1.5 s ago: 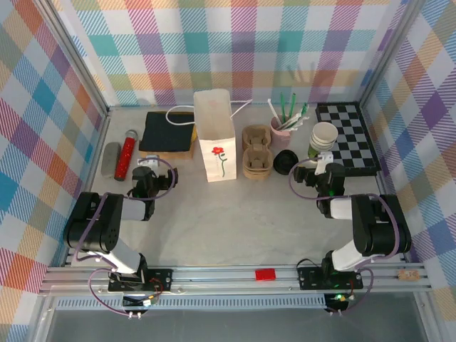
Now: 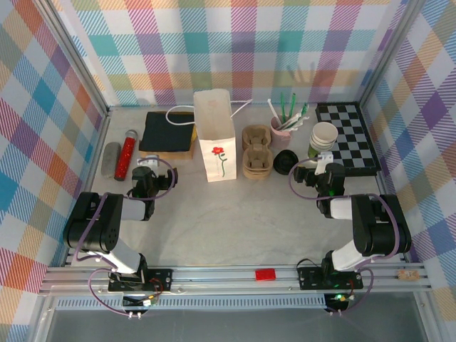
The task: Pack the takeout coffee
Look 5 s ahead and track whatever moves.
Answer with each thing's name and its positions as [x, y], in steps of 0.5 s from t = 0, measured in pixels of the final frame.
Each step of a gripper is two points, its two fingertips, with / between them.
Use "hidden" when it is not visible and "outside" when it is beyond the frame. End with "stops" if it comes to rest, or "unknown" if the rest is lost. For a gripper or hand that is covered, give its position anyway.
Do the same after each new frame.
green paper cup: [323, 138] [323, 138] [323, 138] [323, 138] [323, 138] [323, 138] [324, 138] [325, 138] [325, 134] [326, 131] [326, 128]
robot's left gripper: [148, 169]/[171, 168] [140, 167]/[165, 164] [140, 157]/[161, 145] [164, 185]/[185, 181] [166, 193]/[187, 190] [168, 193]/[188, 191] [167, 193]/[187, 190] [166, 193]/[187, 190] [166, 192]/[186, 190] stops
robot's right gripper: [300, 166]/[323, 165] [302, 159]/[326, 159] [313, 155]/[337, 165] [319, 143]/[341, 148] [313, 133]/[331, 134] [310, 135]/[324, 136] [312, 137]/[319, 136] [314, 136]/[316, 136] [317, 135]/[317, 135] [319, 129]/[319, 129] [322, 123]/[322, 123]

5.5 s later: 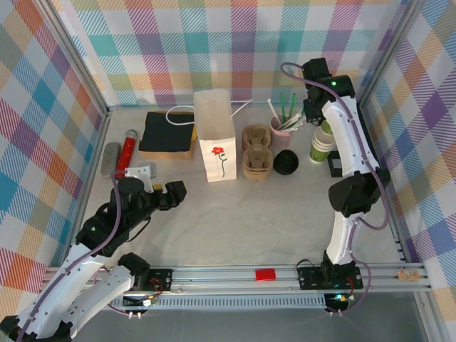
green paper cup: [331, 118] [328, 121] [302, 152] [279, 180] [269, 194] [262, 204] [261, 206] [260, 208] [257, 210] stops
robot's right gripper: [324, 113]/[324, 113] [317, 108]/[317, 108] [293, 133]/[293, 133] [270, 177]/[270, 177] [258, 194]/[258, 194] [249, 201]/[249, 201] [249, 203]/[249, 203] [248, 204]/[249, 204] [246, 206]/[251, 203] [241, 204]/[250, 198] [264, 179]/[277, 176]

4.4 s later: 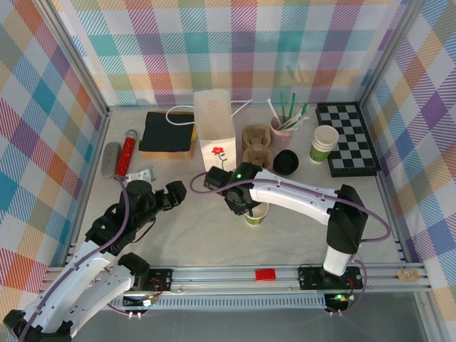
robot's right gripper: [243, 205]/[251, 200] [250, 188]/[263, 183] [287, 163]/[299, 164] [281, 153]/[291, 155] [278, 152]/[288, 155] [277, 152]/[286, 155] [278, 152]/[286, 154] [280, 152]/[284, 153] [282, 152]/[283, 153] [282, 152]/[290, 154] [282, 157]/[290, 159]

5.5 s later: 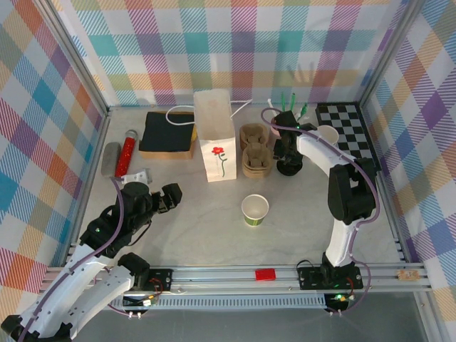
black cup lid: [289, 163] [291, 163] [294, 161] [292, 155] [280, 140] [264, 120] [254, 105] [251, 101] [249, 99] [248, 102] [247, 104]
robot's left gripper: [156, 193]/[177, 187] [155, 193]/[177, 187] [155, 193]/[177, 187] [156, 192]/[177, 186] [173, 181]/[190, 177] [192, 147]/[196, 143] [218, 131]/[216, 129] [235, 130]/[231, 130] [240, 126]/[235, 125] [239, 123]/[233, 123] [238, 121]/[233, 121]
robot's right gripper: [280, 157]/[289, 159] [281, 159]/[286, 160] [282, 159]/[284, 160] [284, 155]/[285, 156] [265, 139]/[266, 139] [260, 112]/[260, 112] [264, 107]/[262, 106] [261, 95]/[258, 95] [263, 99]/[260, 99] [261, 101]/[259, 101] [260, 103]/[258, 103]

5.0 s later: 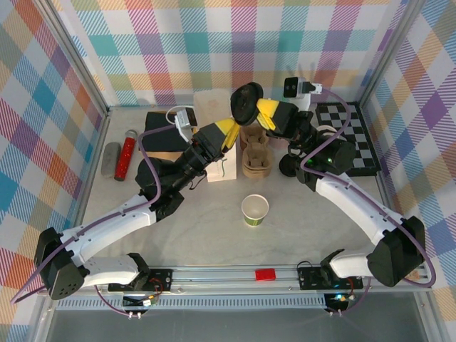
black cup lid: [247, 104] [247, 103] [248, 104] [247, 105] [238, 104] [239, 109] [242, 122] [249, 153] [250, 180] [253, 199] [254, 204]
robot's left gripper: [238, 122]/[233, 121] [238, 120]/[233, 119] [237, 119]/[233, 119] [234, 118]/[230, 117] [227, 115]/[224, 115] [226, 116]/[223, 116] [230, 130]/[229, 130] [239, 162]/[238, 162] [239, 192]/[239, 191] [243, 199]/[243, 199] [246, 205]/[246, 205]
robot's right gripper: [260, 103]/[258, 103] [261, 103]/[259, 103] [262, 106]/[260, 106] [260, 109]/[259, 109] [258, 110]/[257, 110] [258, 114]/[252, 114] [288, 141]/[281, 141] [295, 161]/[304, 164] [294, 165]/[305, 167] stops

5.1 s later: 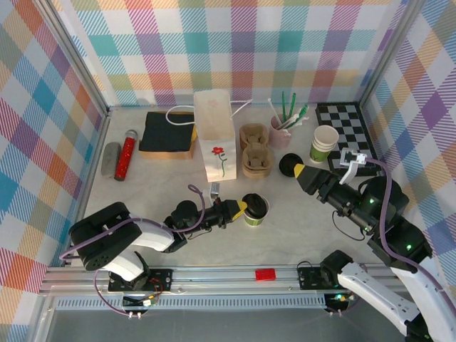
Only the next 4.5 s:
robot's left gripper: [246, 206]/[246, 206] [245, 208]/[246, 207] [245, 208]/[245, 206] [243, 207]/[244, 205] [242, 209]/[243, 206] [241, 211]/[242, 209] [243, 211]/[244, 208] [243, 209]/[244, 205] [236, 205]/[240, 201] [228, 209]/[238, 206]
robot's right gripper: [295, 165]/[305, 168] [296, 165]/[305, 167] [296, 164]/[305, 166] [296, 163]/[304, 165] [296, 163]/[304, 165] [297, 164]/[306, 165] [299, 164]/[307, 166] [296, 166]/[308, 168] [270, 181]/[290, 184] [267, 197]/[284, 201]

